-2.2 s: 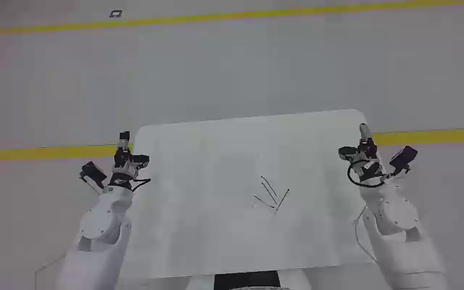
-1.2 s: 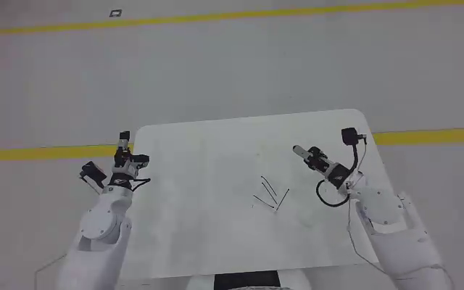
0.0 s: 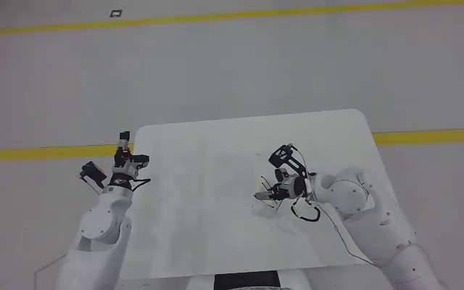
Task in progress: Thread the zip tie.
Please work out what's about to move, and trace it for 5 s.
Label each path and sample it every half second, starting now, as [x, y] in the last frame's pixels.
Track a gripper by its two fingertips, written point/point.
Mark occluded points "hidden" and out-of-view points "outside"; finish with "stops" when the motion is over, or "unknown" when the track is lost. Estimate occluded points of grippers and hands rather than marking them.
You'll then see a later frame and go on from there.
robot's right gripper: [255, 198]/[278, 176] [252, 210]/[275, 185] [251, 213]/[275, 186] [252, 214]/[276, 188] [252, 213]/[278, 187] [251, 213]/[279, 187] [250, 214]/[276, 187] [253, 210]/[272, 190] [263, 198]/[268, 193] [266, 194]/[266, 193] [264, 191]/[268, 189]

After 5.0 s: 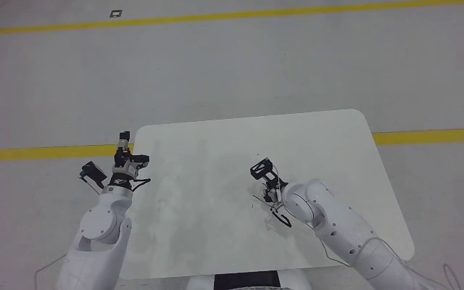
black zip tie: [270, 186] [270, 186] [270, 186] hidden hidden [270, 182] [268, 177] [264, 172] [256, 165] [253, 164] [247, 162]
robot's left gripper: [142, 157]/[124, 132] [142, 157]/[124, 132] [142, 157]/[124, 132] [142, 157]/[124, 132] [142, 157]/[124, 132] [142, 157]/[124, 132] [142, 157]/[124, 132] [142, 157]/[124, 132] [162, 157]/[163, 143] [186, 159]/[202, 161] [193, 163]/[212, 168]
robot's right gripper: [264, 191]/[268, 189] [264, 193]/[269, 189] [265, 192]/[274, 186] [263, 191]/[272, 185] [268, 187]/[272, 185] [272, 183]/[272, 183] [268, 180]/[268, 179] [264, 173]/[264, 172] [256, 167]/[256, 167] [250, 165]/[250, 165] [245, 164]/[245, 164]

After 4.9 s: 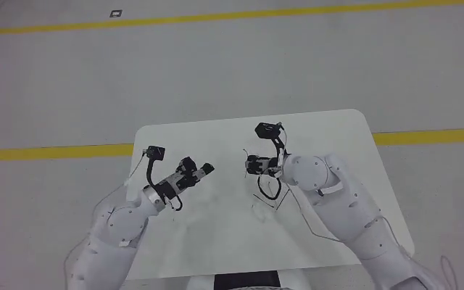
black zip tie: [247, 162] [247, 161] [246, 158] [245, 152] [243, 153] [242, 155] [241, 154] [240, 154] [238, 155] [236, 157] [235, 158]
robot's left gripper: [192, 163]/[211, 167] [200, 161]/[225, 174] [201, 161]/[227, 175] [208, 164]/[236, 187] [207, 164]/[236, 186] [210, 159]/[238, 182] [209, 161]/[238, 183] [211, 163]/[240, 186] [220, 165]/[235, 178] [222, 165]/[235, 175] [227, 167]/[232, 171]
robot's right gripper: [245, 164]/[246, 164] [243, 162]/[243, 162] [245, 160]/[245, 160] [242, 151]/[242, 151] [241, 153]/[241, 154] [239, 155]/[240, 156] [236, 155]/[236, 156] [237, 155]/[237, 155] [237, 154]/[237, 154] [234, 157]/[234, 157] [233, 158]/[233, 158]

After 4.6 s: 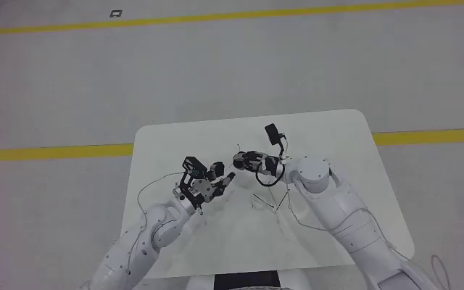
black zip tie: [236, 157] [235, 158] [235, 158] [234, 159] [233, 161] [231, 165] [227, 163] [223, 158] stops
robot's left gripper: [223, 165]/[235, 175] [227, 167]/[232, 171] [228, 166]/[233, 170] [231, 167]/[232, 167] [232, 168]/[232, 168] [231, 168]/[232, 168] [228, 167]/[228, 167] [223, 161]/[223, 161] stops
robot's right gripper: [234, 157]/[234, 158] [233, 158]/[233, 158] [233, 159]/[233, 159] [232, 159]/[232, 159] [231, 160]/[231, 160] [229, 154]/[236, 165] [234, 145]/[247, 167] [248, 138]/[251, 163] [248, 137]/[244, 163] [249, 136]/[236, 164] [241, 142]/[233, 156]

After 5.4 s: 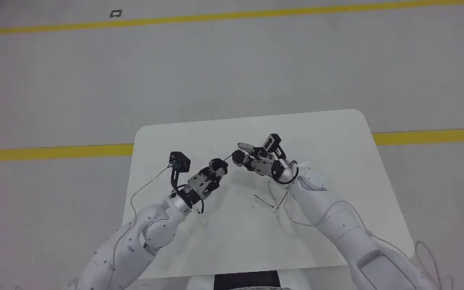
black zip tie: [226, 158] [227, 158] [227, 159] [229, 159] [232, 158] [237, 155] [242, 154] [243, 154] [242, 154] [238, 157] [231, 165]
robot's left gripper: [226, 163]/[226, 163] [226, 163]/[226, 163] [226, 163]/[226, 163] [227, 164]/[227, 164] [226, 164]/[227, 164] [213, 158]/[236, 176] [202, 152]/[229, 174] [202, 152]/[229, 174] [212, 153]/[236, 190] [211, 152]/[236, 188] [215, 150]/[239, 187]
robot's right gripper: [239, 143]/[233, 155] [238, 145]/[234, 152] [237, 146]/[234, 151] [235, 149]/[235, 150] [238, 147]/[238, 147] [246, 142]/[246, 143] [252, 141]/[252, 141] [252, 141]/[252, 141] [254, 141]/[254, 141] [248, 144]/[248, 145] [241, 149]/[241, 149]

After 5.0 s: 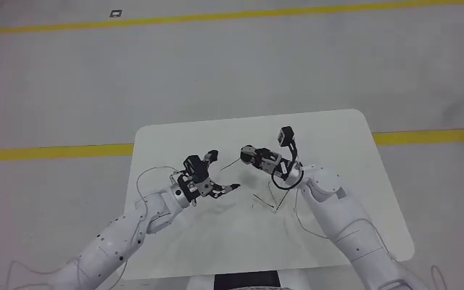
black zip tie: [231, 165] [227, 170] [228, 170] [229, 170] [229, 170] [228, 171] [227, 171] [227, 171] [228, 170] [226, 172] [224, 174]
robot's left gripper: [215, 150]/[239, 187] [217, 148]/[241, 186] [220, 150]/[241, 184] [234, 166]/[234, 166] [231, 160]/[238, 171] [233, 161]/[238, 169] [235, 164]/[235, 165] [234, 162]/[234, 163] [231, 164]/[231, 165] [228, 163]/[228, 163] [226, 169]/[226, 170]
robot's right gripper: [241, 149]/[241, 149] [237, 153]/[237, 154] [241, 152]/[241, 152] [241, 152]/[241, 152] [240, 153]/[240, 153] [237, 155]/[237, 156] [237, 155]/[237, 155] [239, 152]/[239, 157] [248, 153]/[249, 165] [250, 152]/[251, 165] [257, 159]/[253, 172]

